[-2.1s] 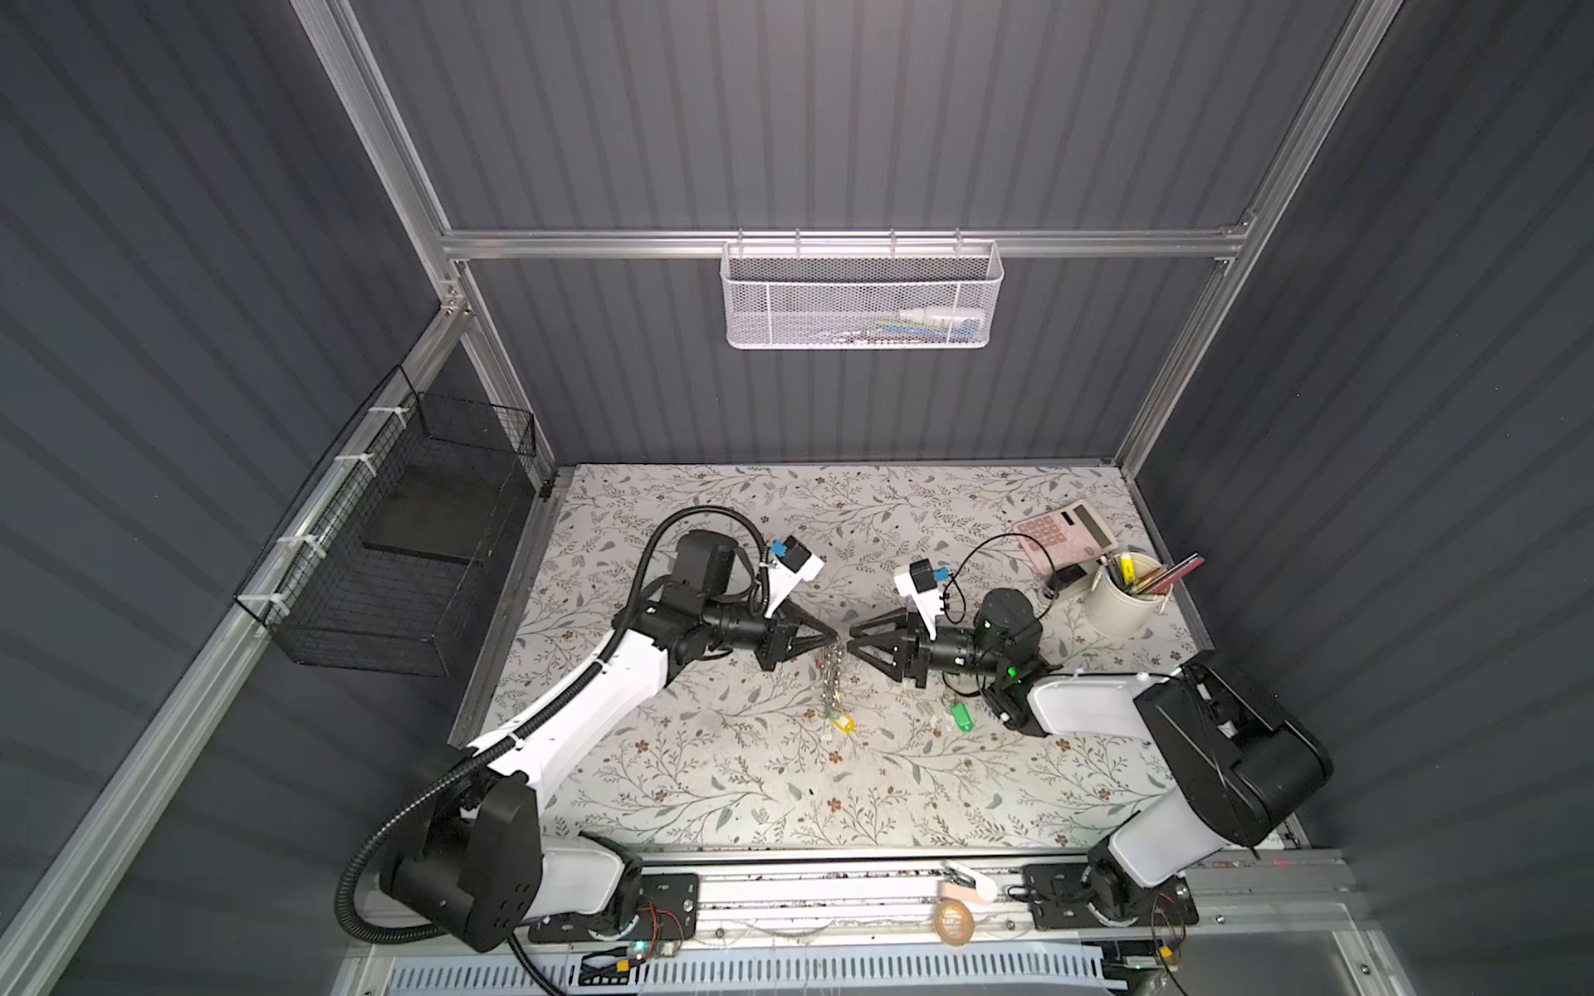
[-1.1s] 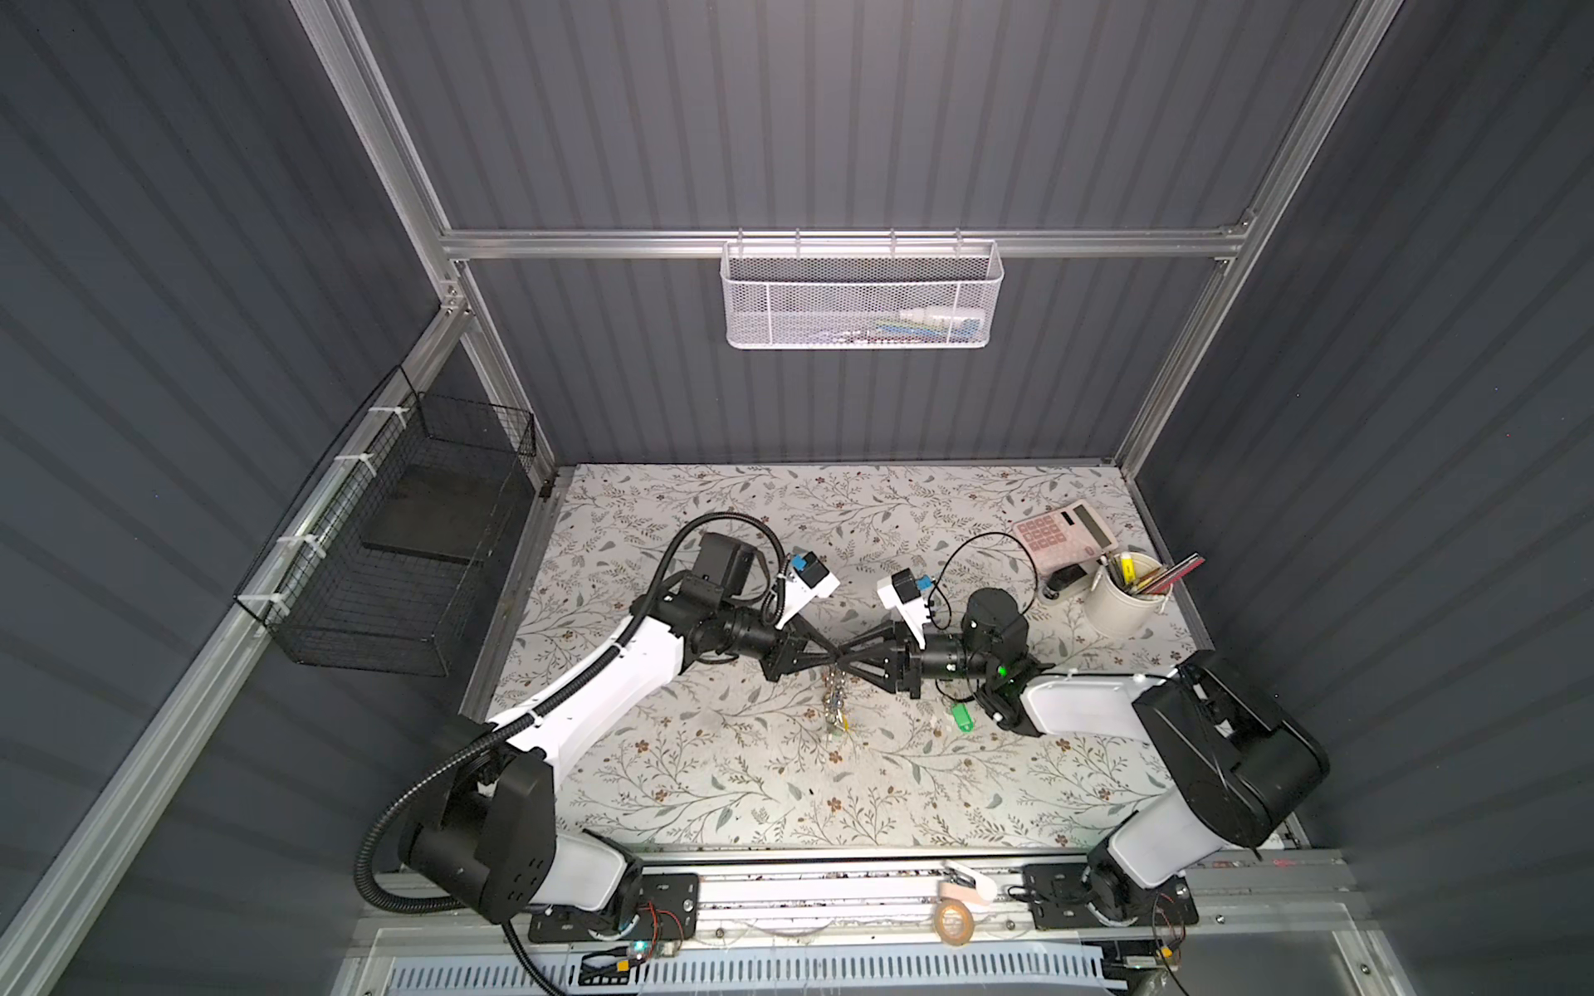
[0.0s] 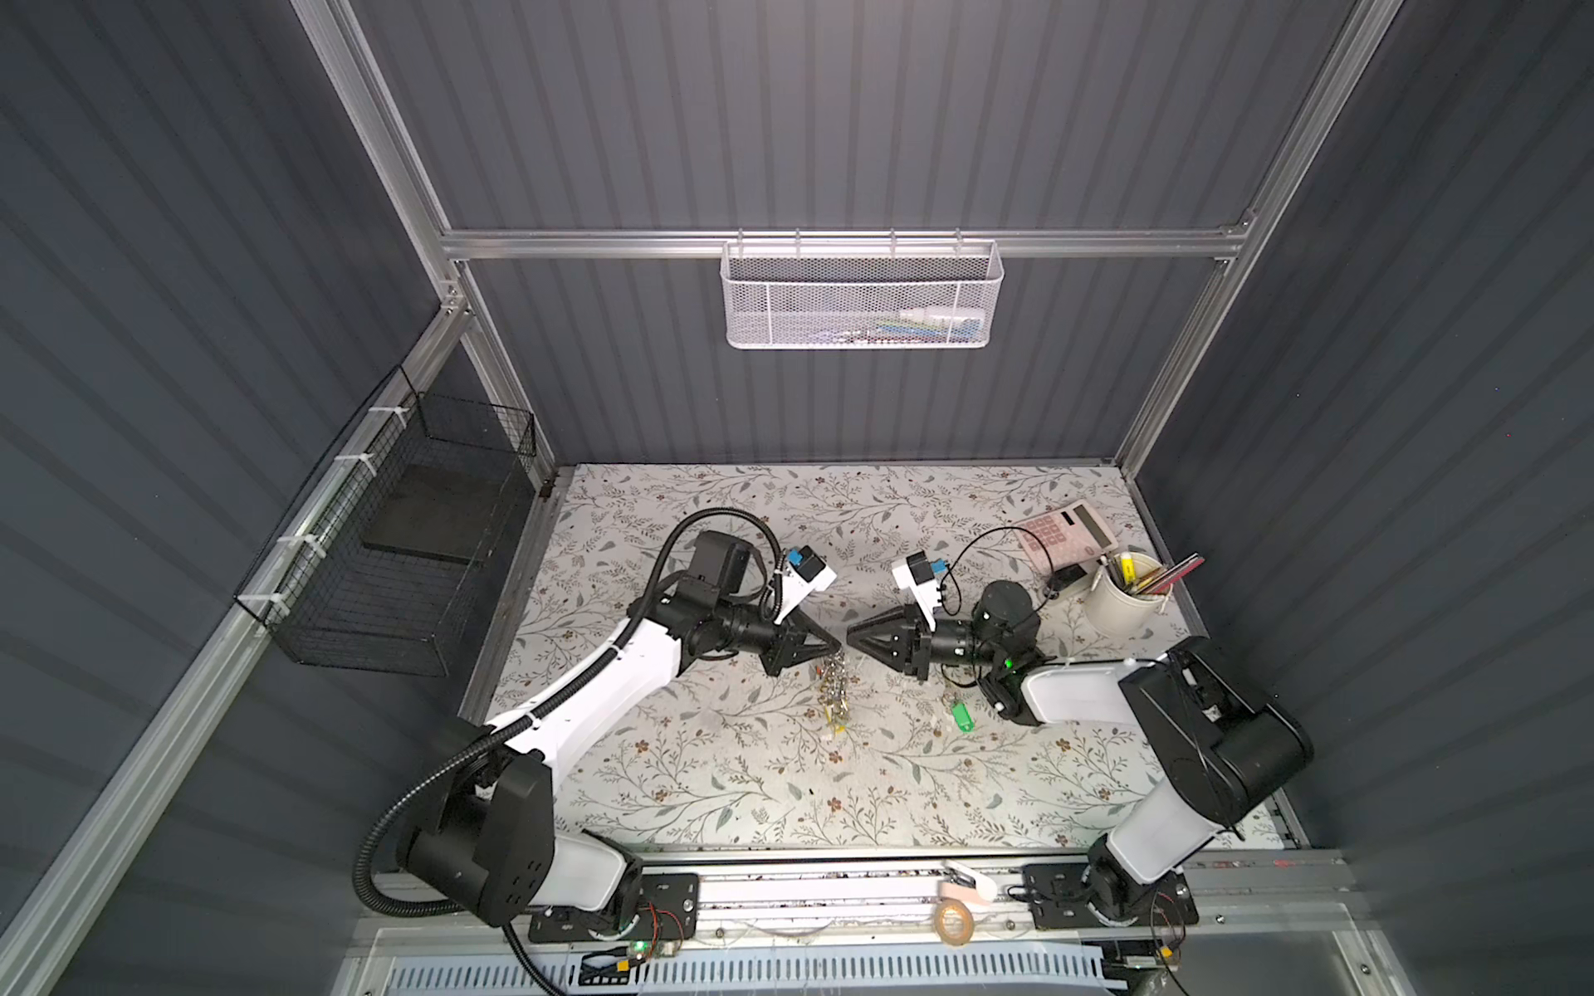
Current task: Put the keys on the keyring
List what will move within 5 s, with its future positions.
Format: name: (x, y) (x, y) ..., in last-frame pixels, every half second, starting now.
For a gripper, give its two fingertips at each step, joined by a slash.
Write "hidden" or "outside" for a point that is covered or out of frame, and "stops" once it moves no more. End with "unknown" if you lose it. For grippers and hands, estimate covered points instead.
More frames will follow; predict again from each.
robot's left gripper: (839, 648)/(839, 648) (839, 644)/(839, 644) (839, 642)/(839, 642) (838, 643)/(838, 643) (839, 635)/(843, 640) (817, 621)/(826, 628) (808, 637)/(816, 641) (826, 648)/(830, 652) stops
robot's right gripper: (848, 641)/(848, 633) (848, 642)/(848, 635) (842, 649)/(842, 646) (842, 650)/(842, 649) (841, 651)/(841, 651) (841, 651)/(841, 650) (840, 651)/(840, 651) (840, 651)/(840, 651) (840, 650)/(840, 650) (841, 649)/(841, 648) (866, 618)/(870, 607)

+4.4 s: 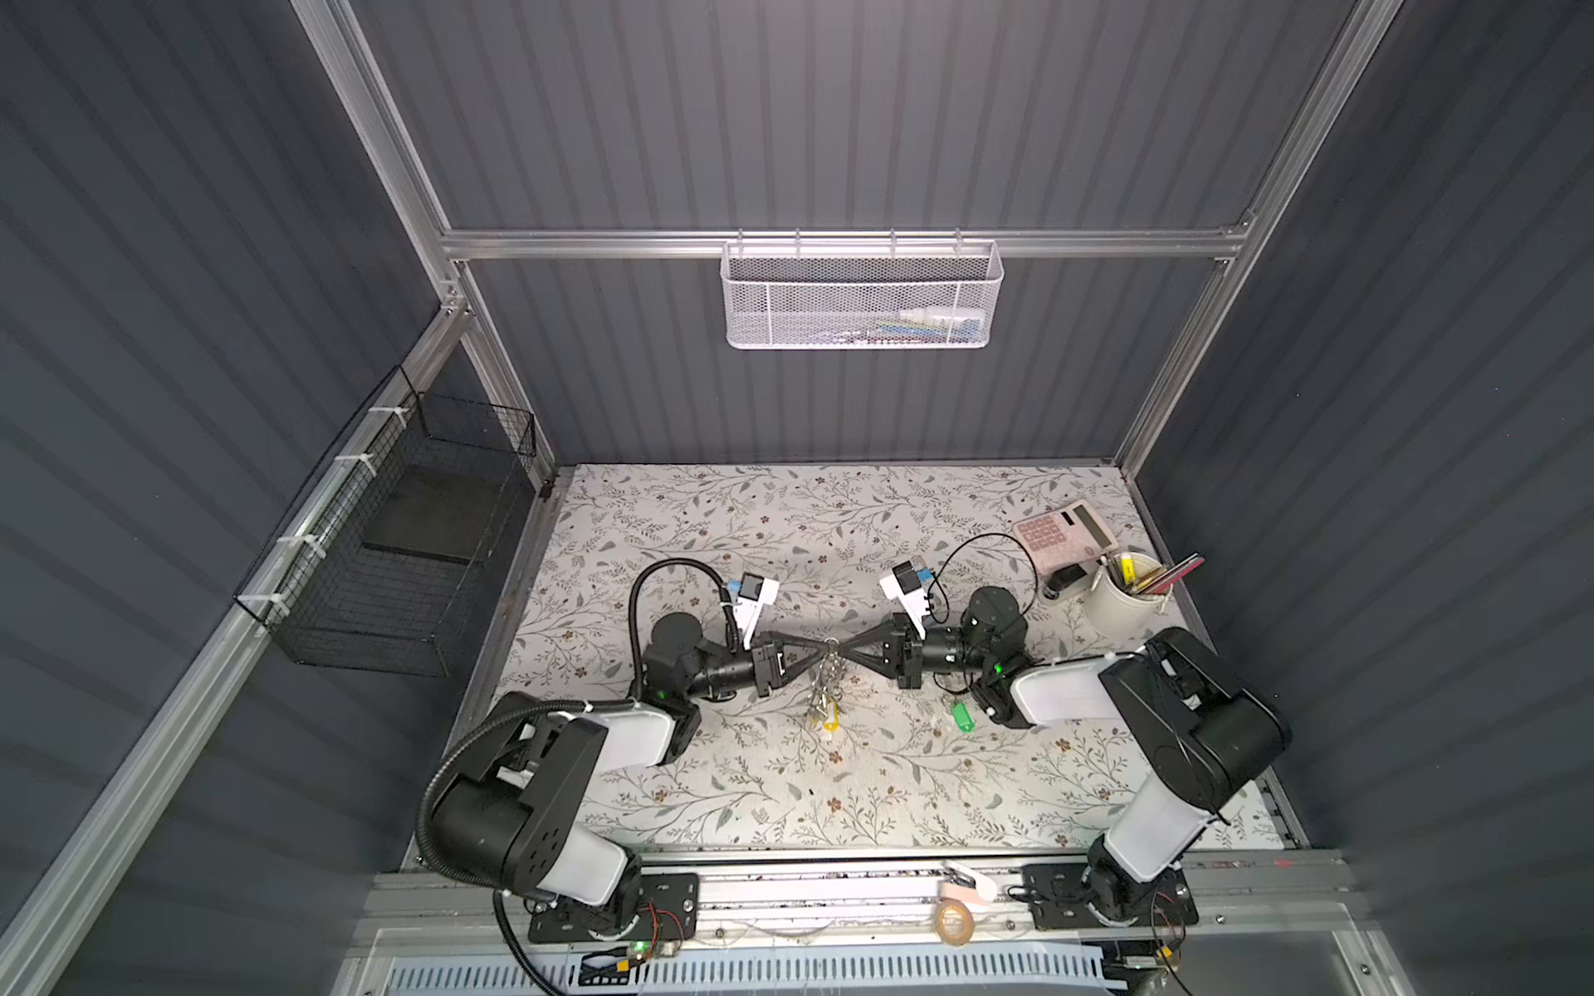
keyring with tagged keys: (827, 690) (834, 689) (840, 687) (842, 681) (843, 674) (844, 666) (843, 661) (841, 655) (837, 639) (831, 604) (843, 592)
robot's left gripper: (829, 650)/(829, 650) (836, 654)/(836, 654) (836, 645)/(836, 645) (838, 641)/(838, 641) (833, 631)/(833, 631) (834, 618)/(834, 618) (841, 625)/(841, 625) (829, 616)/(829, 616) (824, 606)/(824, 606) (834, 587)/(834, 587) (849, 579)/(849, 579)
robot's right gripper: (840, 650)/(840, 649) (861, 628)/(863, 617) (876, 606)/(885, 597) (879, 604)/(892, 594) (882, 600)/(897, 591) (873, 588)/(886, 578) (858, 597)/(868, 591) (845, 610)/(852, 606) stops

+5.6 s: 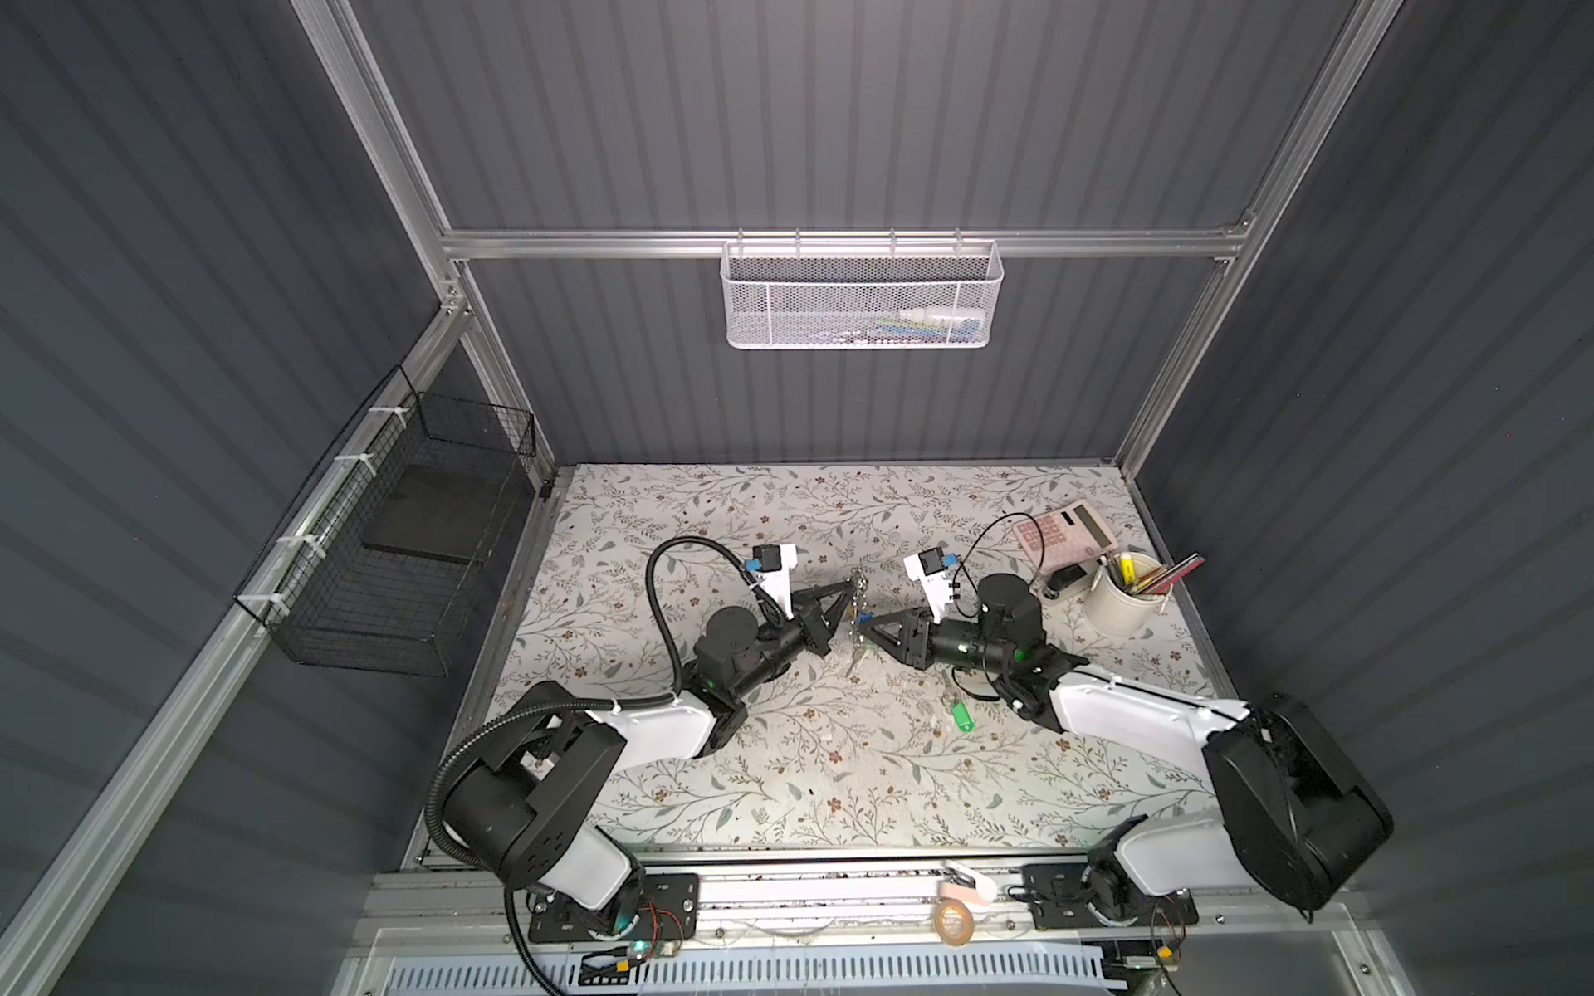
keyring with tagged keys: (857, 618) (857, 632) (854, 643) (861, 656) stops
robot's left gripper: (854, 586)/(854, 586) (851, 592)/(851, 592) (852, 599)/(852, 599) (860, 619)/(860, 619) (856, 622)/(856, 622) stops
robot's right gripper: (860, 626)/(866, 622) (876, 641)/(884, 637) (928, 619)/(941, 616) (925, 635)/(938, 635) (923, 636)/(936, 636) (931, 649)/(948, 652) (947, 666)/(966, 671) (946, 680)/(962, 685) (950, 690)/(957, 692) stops

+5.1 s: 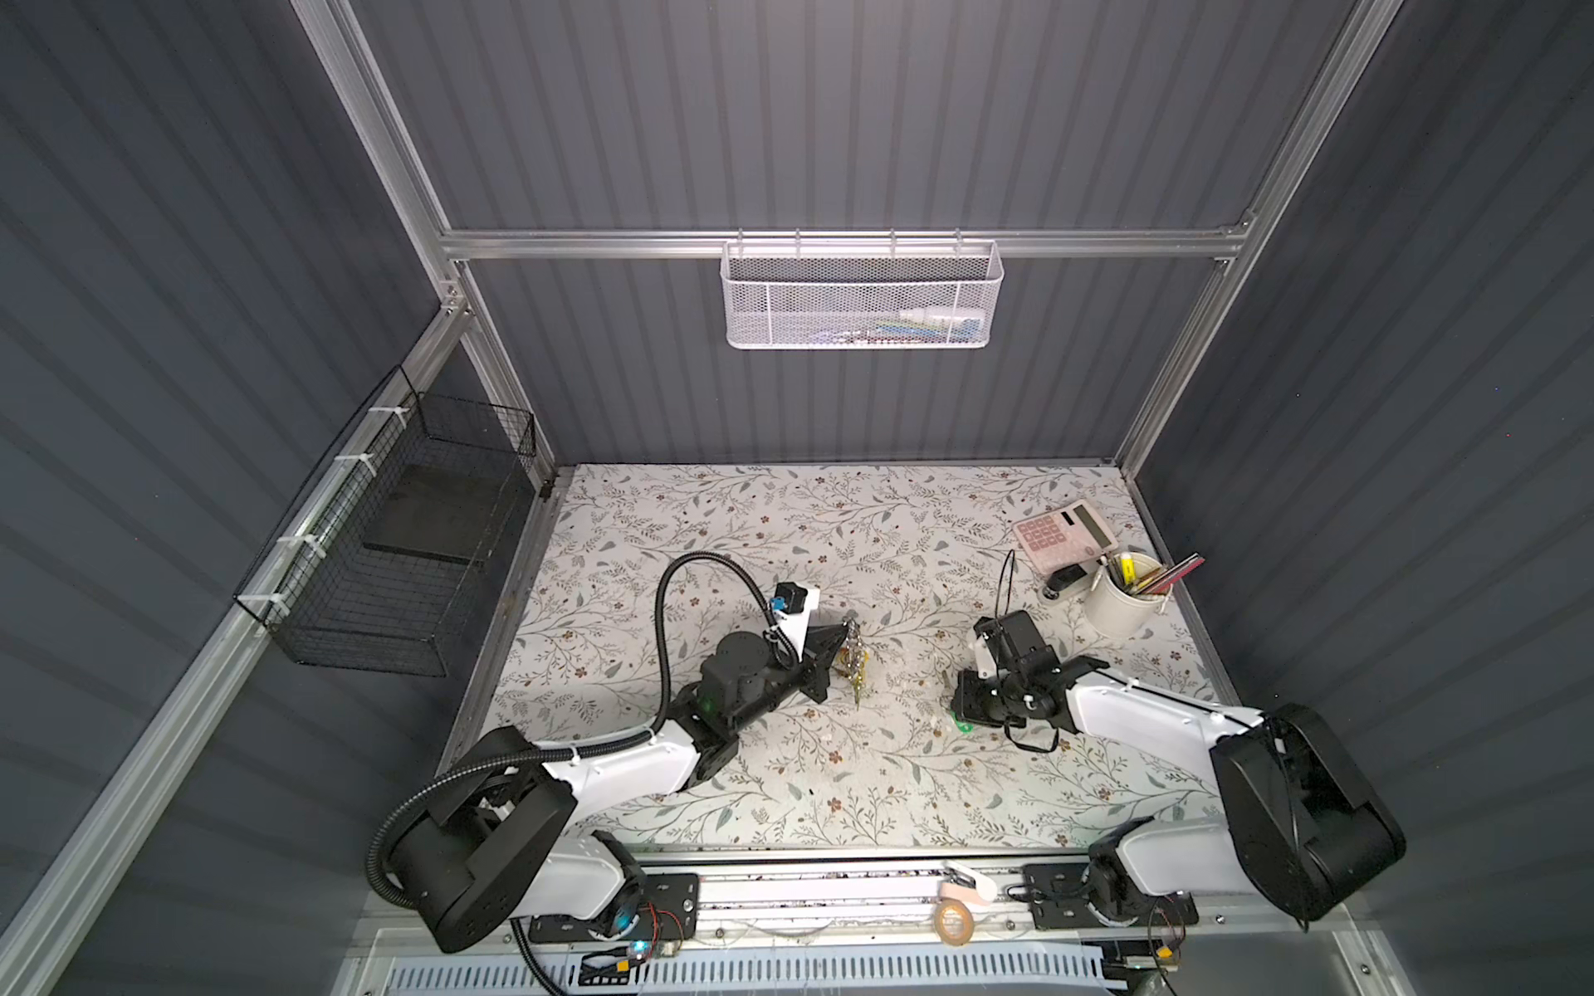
keyring with tagged keys: (854, 662) (854, 672) (856, 681) (864, 688) (862, 690) (861, 696) (858, 695) (860, 682) (863, 669) (867, 652) (870, 632)
green-tagged key: (961, 717) (934, 695) (907, 677) (886, 674) (881, 672) (878, 673) (874, 672) (874, 660) (874, 648) (874, 635) (876, 621)
robot's left gripper: (846, 629)/(846, 629) (847, 630)/(847, 630) (855, 646)/(855, 646) (865, 656)/(865, 656) (866, 659)/(866, 659) (863, 664)/(863, 664) (859, 666)/(859, 666) (858, 648)/(858, 648) (863, 634)/(863, 634) (871, 622)/(871, 622) (860, 587)/(860, 587)
robot's right gripper: (951, 699)/(955, 700) (938, 682)/(938, 682) (906, 665)/(906, 665) (877, 661)/(877, 660) (876, 663)/(876, 663) (876, 666)/(876, 666) (871, 670)/(871, 670) (870, 657)/(871, 657) (884, 644)/(887, 641) (910, 616)/(914, 610) (885, 623)/(887, 614)

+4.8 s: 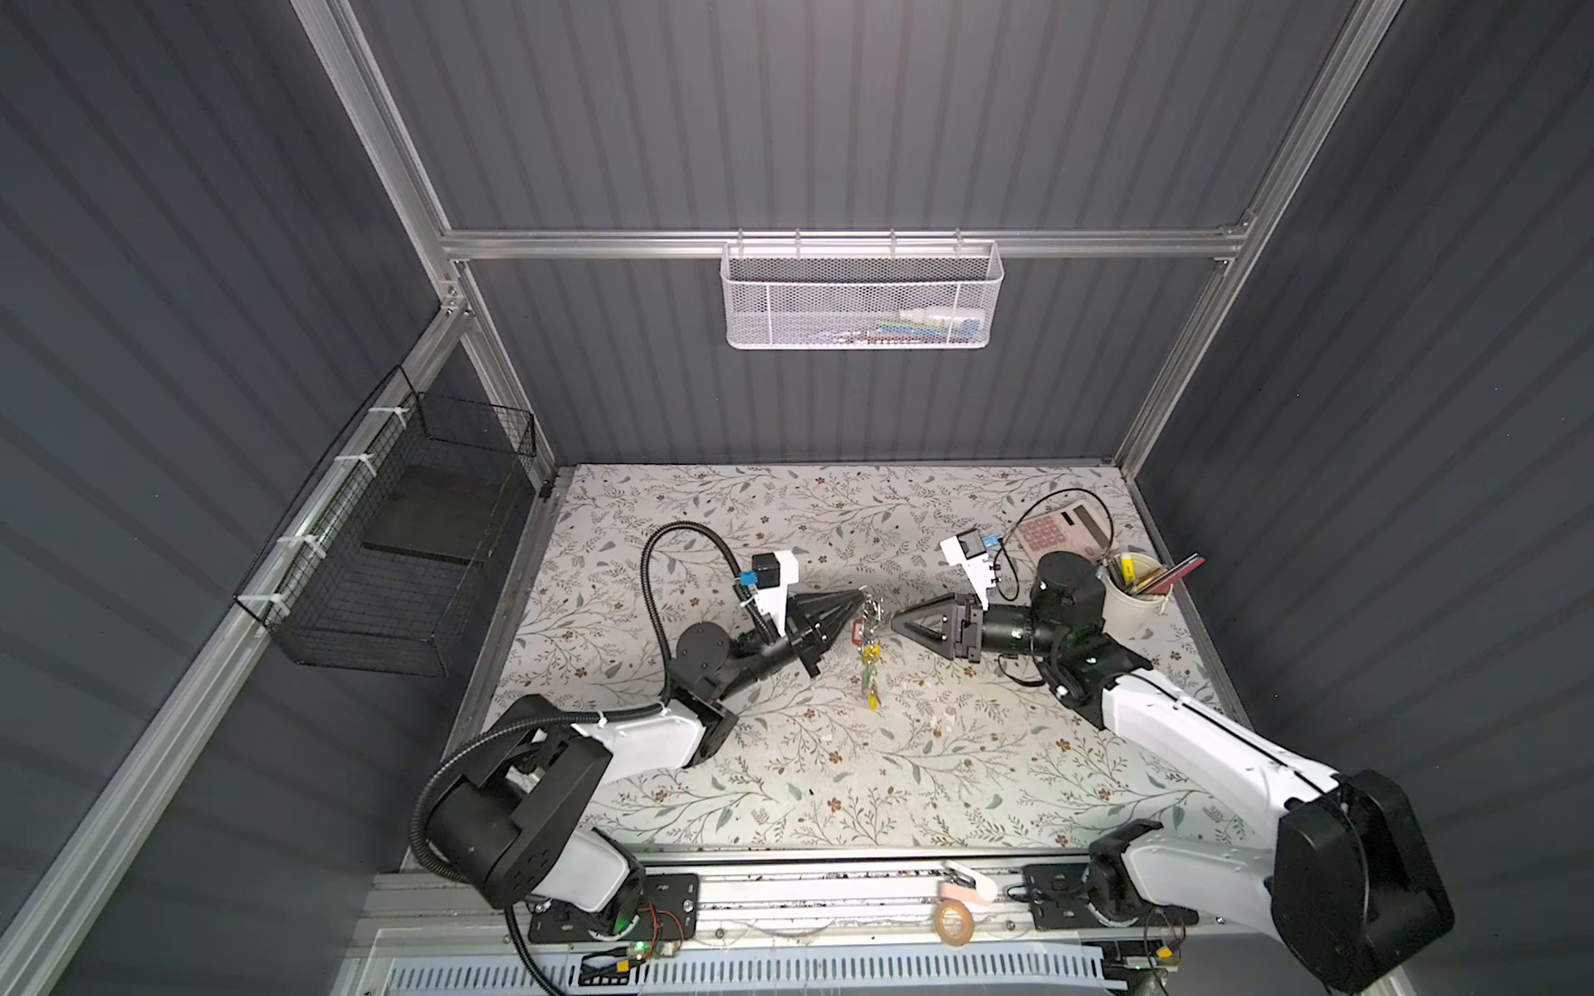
keyring with tagged keys: (869, 642) (872, 618) stops
robot's right gripper: (892, 625)/(895, 617) (876, 618)/(878, 611) (876, 610)/(879, 604) (884, 602)/(885, 602) (893, 625)/(898, 617) (895, 605)/(902, 588) (886, 594)/(889, 586) (886, 587)/(886, 586) (879, 592)/(879, 592) (869, 590)/(869, 589) (888, 598)/(892, 591)

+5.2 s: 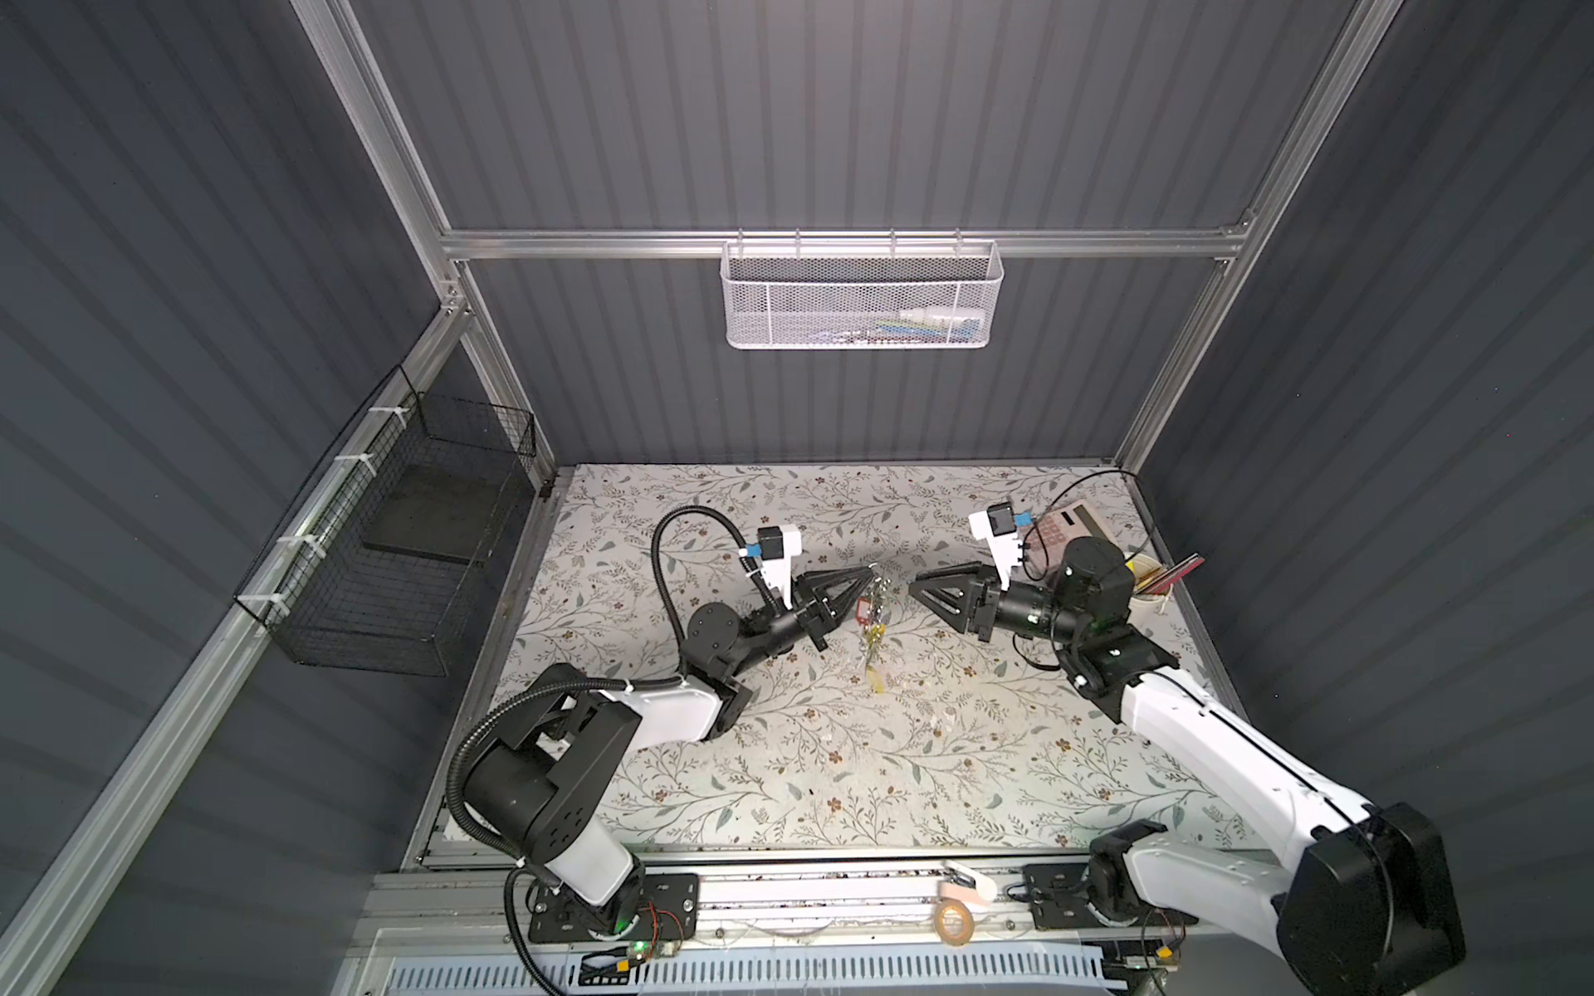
green-tagged key: (879, 615) (886, 614) (875, 611) (879, 613) (881, 615) (875, 615) (872, 618) (872, 622) (869, 632) (862, 650) (862, 650)
robot's left gripper: (869, 571)/(869, 571) (872, 575)/(872, 575) (872, 576)/(872, 576) (871, 574)/(872, 574) (871, 573)/(871, 573) (870, 572)/(870, 572) (869, 574)/(869, 574) (852, 577)/(860, 586) (789, 563)/(834, 579) (809, 561)/(835, 594) (846, 595)/(852, 611)
robot's right gripper: (909, 591)/(915, 580) (888, 575)/(891, 563) (888, 567)/(891, 558) (880, 572)/(881, 569) (877, 573)/(877, 572) (875, 575)/(875, 572) (874, 576)/(874, 575) (870, 587)/(870, 587) (868, 588)/(869, 587) (864, 604)/(864, 604) (863, 605)/(863, 604)

